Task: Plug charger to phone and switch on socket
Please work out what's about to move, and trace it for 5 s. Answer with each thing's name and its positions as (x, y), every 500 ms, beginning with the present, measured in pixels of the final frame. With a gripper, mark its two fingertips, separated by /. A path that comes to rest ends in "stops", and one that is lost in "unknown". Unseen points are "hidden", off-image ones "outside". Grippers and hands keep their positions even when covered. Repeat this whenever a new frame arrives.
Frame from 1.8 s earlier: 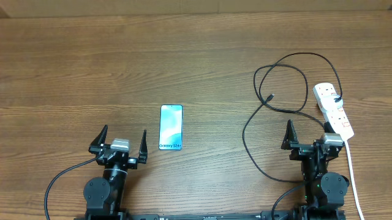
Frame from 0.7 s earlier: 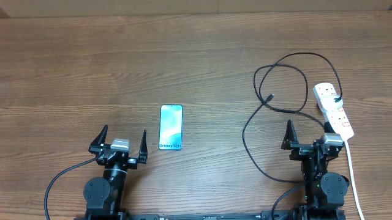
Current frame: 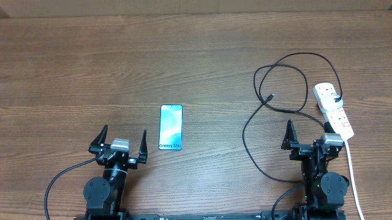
robot's left gripper: (109, 126)/(142, 132) (109, 126)/(142, 132) (109, 126)/(142, 132) (111, 126)/(145, 132) (111, 123)/(142, 127) (116, 76)/(148, 76) (166, 99)/(196, 99) (154, 118)/(185, 117) (152, 115)/(182, 113) (152, 115)/(181, 114) (157, 126)/(184, 126)

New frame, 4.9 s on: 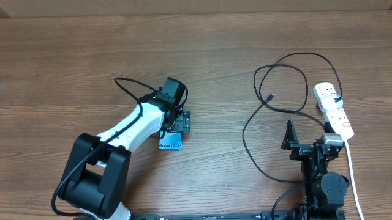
smartphone with blue screen: (171, 127) (171, 127) (171, 127) (172, 128) (173, 122) (176, 109) (181, 105) (192, 114) (197, 115) (191, 104) (190, 93)
robot's left gripper: (156, 125)/(183, 126) (157, 126)/(184, 126) (159, 128)/(184, 129) (162, 129)/(181, 129) (163, 127)/(181, 127) (165, 109)/(184, 110) (170, 109)/(189, 108) (179, 119)/(199, 116) (191, 121)/(209, 115) (187, 109)/(204, 101) (183, 94)/(200, 87)
robot's right gripper: (291, 121)/(325, 124) (291, 121)/(325, 124) (291, 121)/(325, 124) (291, 121)/(325, 124) (291, 121)/(325, 124) (291, 121)/(325, 124) (291, 121)/(325, 124) (291, 121)/(325, 124) (291, 121)/(325, 124) (282, 123)/(313, 122) (262, 136)/(263, 138)

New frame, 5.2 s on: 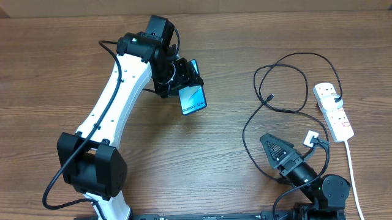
smartphone with blue screen: (190, 87) (190, 85) (190, 84) (191, 81) (198, 82) (203, 84) (207, 86) (209, 87) (208, 86) (201, 94) (185, 113)
robot's left gripper: (182, 92)/(199, 85) (182, 89)/(199, 82) (182, 89)/(199, 82) (183, 86)/(199, 78) (190, 86)/(207, 78) (205, 92)/(223, 85) (205, 92)/(222, 85) (201, 92)/(219, 85) (201, 91)/(219, 84) (190, 90)/(218, 78) (142, 79)/(164, 58)
robot's right gripper: (263, 136)/(266, 134) (254, 141)/(263, 144) (216, 123)/(236, 123) (198, 95)/(214, 99) (202, 93)/(215, 98) (206, 92)/(216, 96) (210, 92)/(217, 95) (206, 98)/(209, 99) (206, 98)/(207, 98) (201, 101)/(202, 101) (187, 121)/(187, 121)

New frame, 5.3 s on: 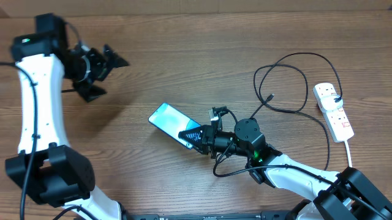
smartphone with blue screen: (175, 125) (178, 126) (176, 122) (178, 119) (181, 115) (182, 113) (182, 112) (179, 115) (174, 112) (165, 115) (169, 122)
robot's left gripper: (107, 91)/(126, 67) (89, 98)/(108, 76) (82, 101)/(102, 89) (123, 129)/(123, 106) (136, 141)/(131, 115) (160, 116)/(161, 95) (172, 114)/(174, 103) (172, 110)/(173, 108) (170, 106)/(170, 106) (157, 105)/(157, 105) (167, 112)/(167, 112)
robot's right gripper: (180, 136)/(180, 136) (181, 131)/(181, 131) (180, 128)/(180, 128) (181, 128)/(181, 128) (184, 122)/(184, 123) (184, 121)/(184, 121) (183, 120)/(183, 120) (182, 122)/(182, 122) (183, 119)/(182, 130) (187, 121)/(198, 137) (220, 102)/(240, 117)

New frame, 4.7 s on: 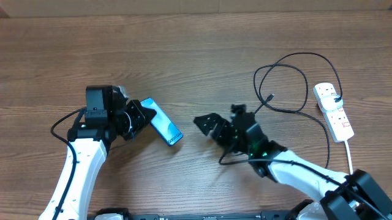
smartphone with blue screen: (161, 122) (175, 122) (175, 122) (176, 120) (175, 105) (173, 96) (177, 96) (180, 97) stops
black charger cable: (292, 111) (292, 111) (292, 111) (292, 111) (292, 113) (284, 117) (278, 120) (275, 120) stops
robot's left gripper: (154, 114)/(154, 114) (169, 113)/(169, 113) (170, 112)/(170, 112) (170, 111)/(170, 111) (169, 95)/(169, 95) (167, 85)/(167, 85) (173, 87)/(173, 87) (177, 88)/(177, 88) stops
robot's right gripper: (198, 120)/(214, 133) (243, 102)/(265, 118) (259, 105)/(273, 115) (260, 106)/(261, 106) (250, 113)/(250, 114) (231, 144)/(231, 144) (204, 152)/(204, 152) (201, 150)/(201, 150) (199, 145)/(199, 145) stops

